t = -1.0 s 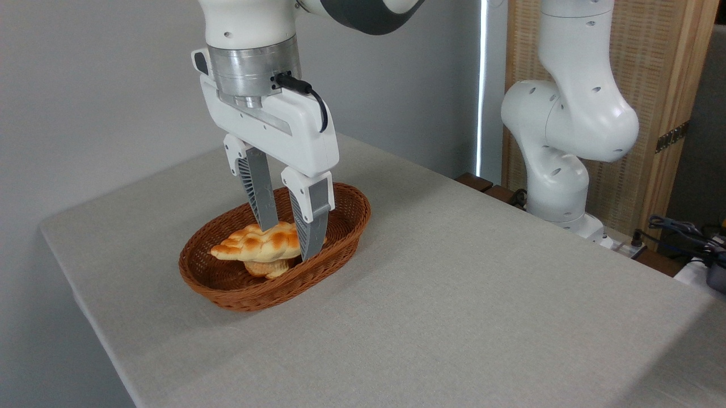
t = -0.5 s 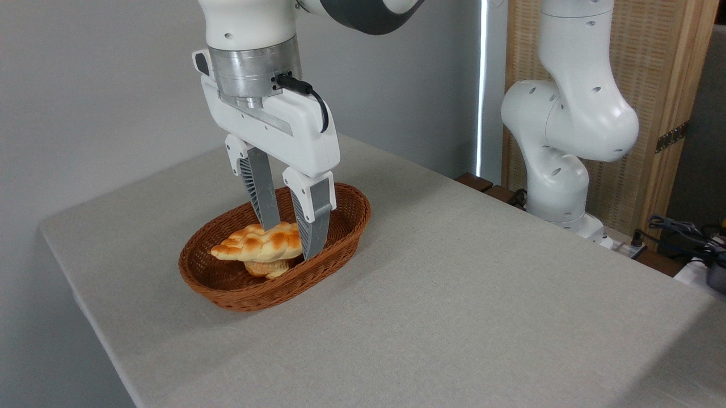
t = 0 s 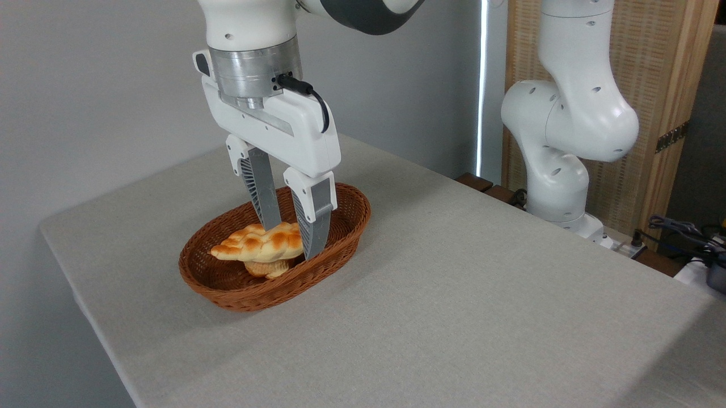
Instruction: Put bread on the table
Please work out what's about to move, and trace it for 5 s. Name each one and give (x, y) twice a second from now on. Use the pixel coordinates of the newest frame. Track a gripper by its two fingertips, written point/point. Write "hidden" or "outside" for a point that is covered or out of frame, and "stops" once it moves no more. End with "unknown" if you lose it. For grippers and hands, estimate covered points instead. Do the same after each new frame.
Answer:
golden braided bread loaf: (268, 243) (268, 243) (268, 243) (267, 242) (266, 239) (267, 236) (266, 238) (265, 237) (279, 244) (308, 270) (335, 297)
robot gripper: (273, 231)/(310, 260) (271, 233)/(306, 262) (275, 233)/(296, 255) (278, 230)/(292, 249) (274, 237)/(288, 257) (273, 238)/(287, 257) (274, 237)/(284, 252) (275, 235)/(282, 244) (289, 238)/(302, 248) (317, 260)/(332, 272) (345, 284)/(361, 297)

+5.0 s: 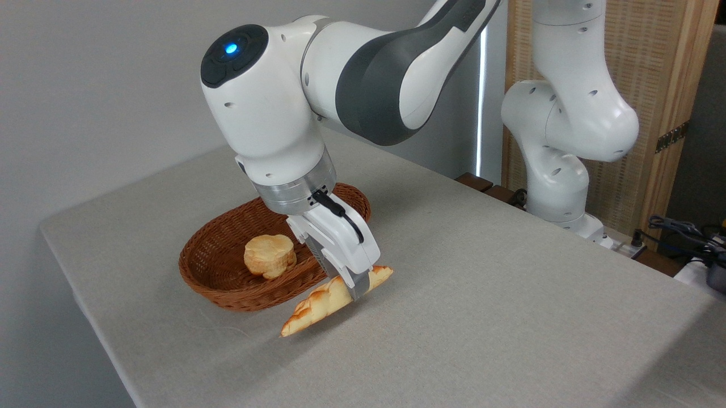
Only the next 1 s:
golden braided bread loaf: (335, 297) (356, 337) (356, 337)
robot gripper: (345, 284)/(361, 297) (329, 274)/(369, 304) (305, 256)/(344, 289)

